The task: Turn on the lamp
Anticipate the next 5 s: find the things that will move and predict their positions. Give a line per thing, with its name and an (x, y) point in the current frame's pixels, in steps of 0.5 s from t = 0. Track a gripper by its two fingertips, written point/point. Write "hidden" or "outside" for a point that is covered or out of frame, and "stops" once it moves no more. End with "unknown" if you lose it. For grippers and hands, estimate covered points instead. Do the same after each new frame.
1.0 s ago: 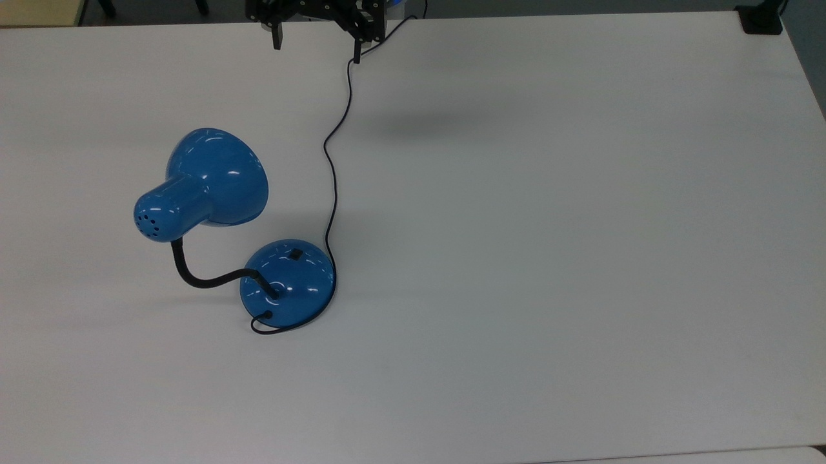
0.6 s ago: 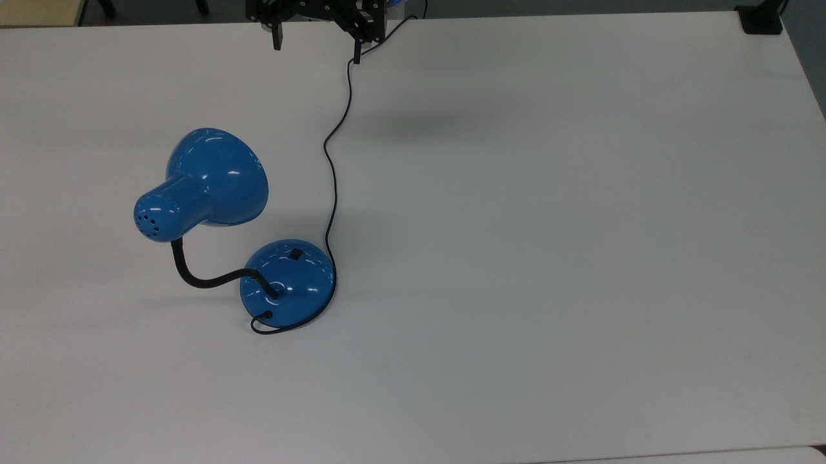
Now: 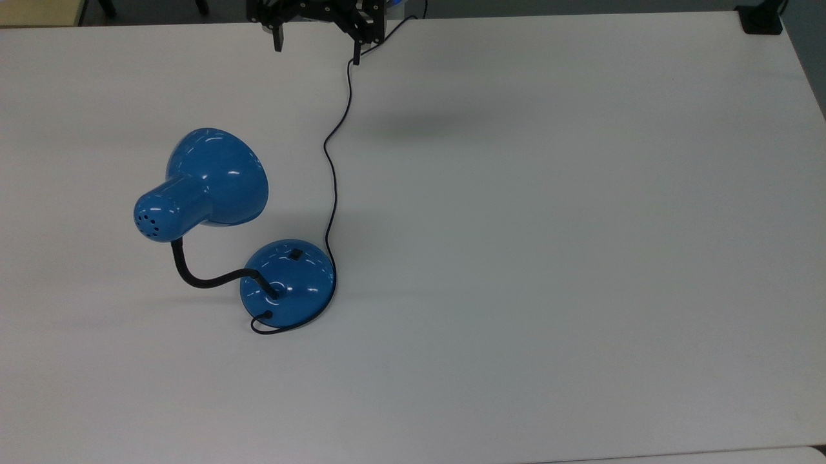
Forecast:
gripper: (284, 47)/(353, 59) (315, 60)/(324, 61) (319, 62)/(320, 62) (320, 67)/(321, 67) (329, 111)/(330, 111) (322, 143)/(322, 143) (310, 175)/(311, 175) (299, 215)/(300, 215) (301, 236)/(301, 236) (294, 246)/(295, 246) (296, 255)/(297, 255)

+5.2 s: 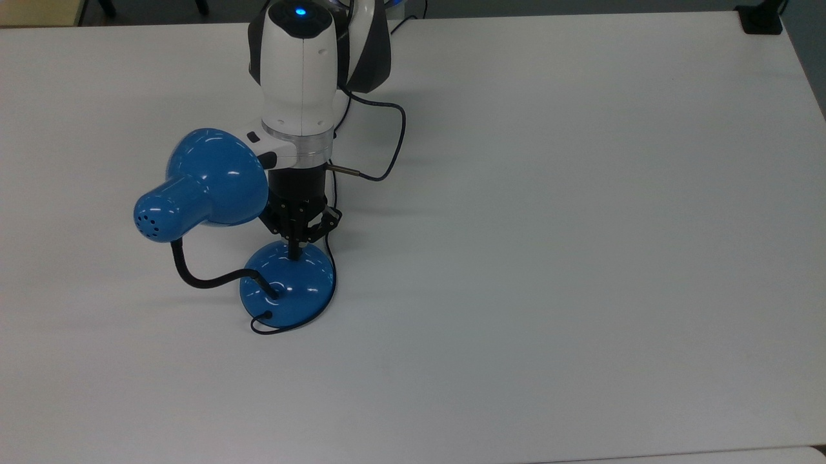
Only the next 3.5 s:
blue desk lamp: (235, 226) (231, 228) (221, 237) stops
gripper: (295, 257)/(296, 257) (292, 259)/(292, 259) (280, 266)/(282, 266) (315, 222)/(319, 223) (344, 172)/(350, 174) (328, 117)/(359, 124) (317, 61)/(384, 74) (304, 42)/(372, 52)

